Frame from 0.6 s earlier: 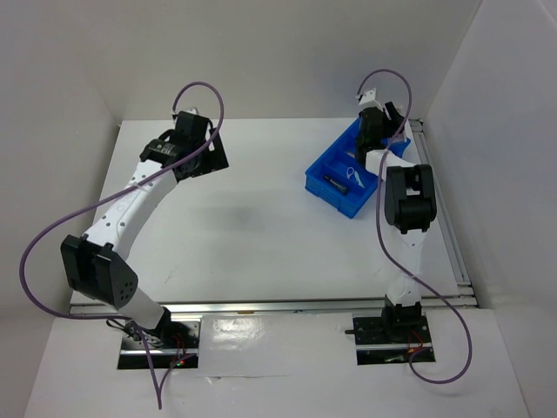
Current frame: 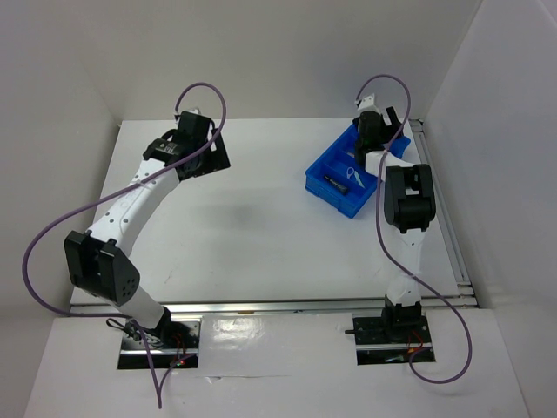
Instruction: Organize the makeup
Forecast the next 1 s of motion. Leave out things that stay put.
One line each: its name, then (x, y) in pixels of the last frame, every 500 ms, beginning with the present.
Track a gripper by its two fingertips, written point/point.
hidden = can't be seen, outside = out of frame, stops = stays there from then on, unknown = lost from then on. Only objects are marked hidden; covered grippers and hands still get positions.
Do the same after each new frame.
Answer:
robot's right gripper: (379, 131)/(402, 125) (360, 113)/(387, 112) (346, 160)/(375, 166)

